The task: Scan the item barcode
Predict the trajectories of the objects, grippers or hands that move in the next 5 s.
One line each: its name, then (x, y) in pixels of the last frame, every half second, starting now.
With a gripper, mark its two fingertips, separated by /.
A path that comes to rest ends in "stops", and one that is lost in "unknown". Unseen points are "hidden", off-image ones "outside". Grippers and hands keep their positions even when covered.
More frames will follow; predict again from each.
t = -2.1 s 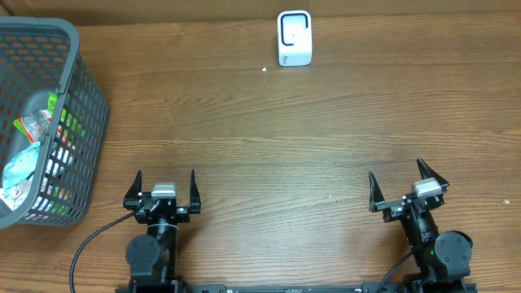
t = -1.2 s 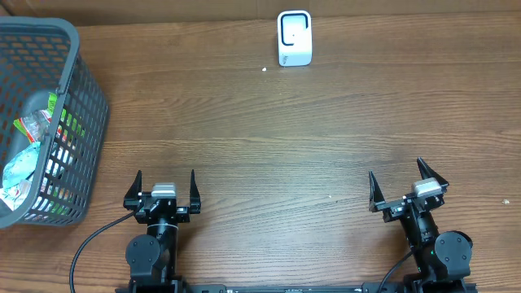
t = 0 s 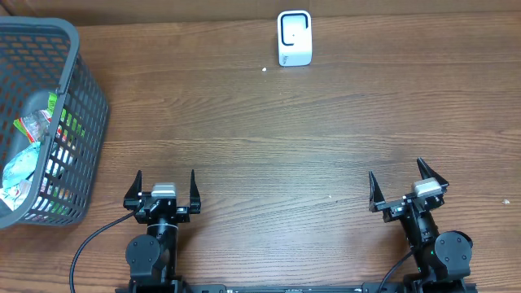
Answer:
robot's left gripper: (142, 172)/(186, 171) (142, 172)/(186, 171) (146, 162)/(193, 167) (127, 79)/(180, 84) (82, 51)/(127, 30) outside/(1, 67) (20, 131)/(48, 99) (44, 147)/(69, 119) (53, 141)/(67, 126) (52, 128)/(52, 128) outside/(31, 88)

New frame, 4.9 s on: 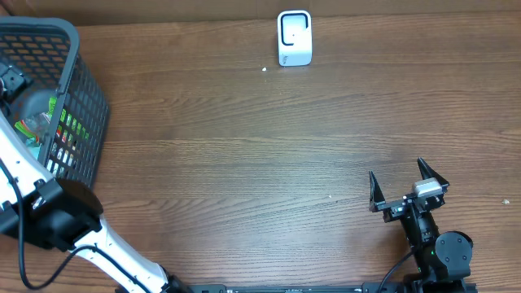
green snack bag: (50, 125) (51, 125) (53, 125) (54, 122) (55, 117) (57, 111) stops
robot's left gripper: outside/(19, 87) (27, 139)/(56, 112) (44, 141)/(67, 121) (60, 129)/(60, 128) (13, 104)/(20, 96) (30, 127)/(60, 101) (54, 136)/(76, 118) (66, 125)/(66, 124) (44, 135)/(74, 110) (52, 140)/(81, 116) (73, 127)/(73, 127)

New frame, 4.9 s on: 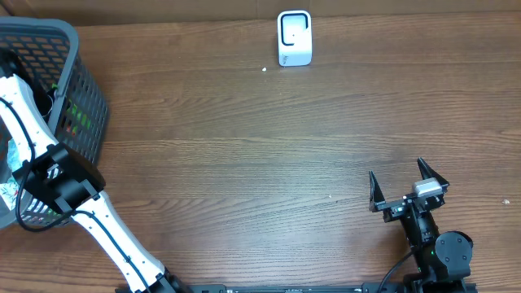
robot's left gripper: (71, 127)/(71, 127) (54, 114)/(54, 113) (32, 114)/(48, 78) outside/(30, 61) outside/(25, 109) outside (22, 138)/(45, 104) (34, 124)/(63, 96) (63, 129)/(91, 104) (64, 132)/(92, 109) (82, 120)/(82, 120)

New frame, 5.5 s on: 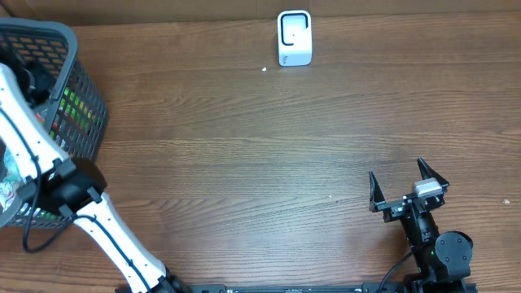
green snack bag: (59, 114) (59, 114) (59, 113) (58, 112) (35, 93) (56, 59) (151, 81) (234, 133) (245, 148) stops
robot's left gripper: (44, 96)/(44, 96) (3, 106)/(39, 75) (54, 135)/(82, 110) (81, 125)/(82, 124) (67, 112)/(67, 112) outside (183, 82)/(183, 82) (224, 138)/(254, 139) (125, 55)/(173, 44) outside/(18, 125) (47, 183)/(64, 147)

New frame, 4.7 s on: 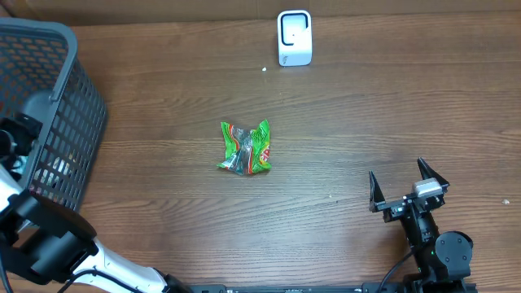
light teal packet: (20, 157) hidden hidden (28, 150) hidden (27, 150) (27, 150) hidden hidden hidden hidden
robot's left gripper: (24, 174)/(47, 136) (60, 186)/(74, 151) (62, 180)/(70, 152) (71, 162)/(77, 139) (71, 156)/(82, 123) (9, 148)/(45, 121) (11, 144)/(53, 128) (27, 155)/(67, 158) (36, 149)/(74, 159) (68, 138)/(83, 136) (61, 141)/(90, 122)

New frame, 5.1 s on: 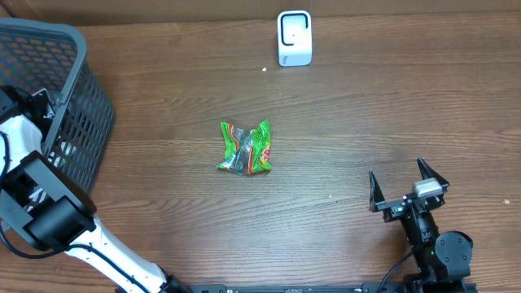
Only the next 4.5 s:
small green and orange pouch: hidden hidden hidden hidden hidden (52, 204) (52, 208) (52, 212) (51, 212) (31, 191)
robot's left gripper: (61, 141)/(91, 122) (59, 153)/(80, 146) (52, 155)/(78, 143) (34, 137)/(61, 108) (19, 144)/(43, 107) outside/(17, 149) (33, 224)/(55, 185) (36, 227)/(59, 190) (46, 225)/(63, 199) (23, 205)/(39, 178)

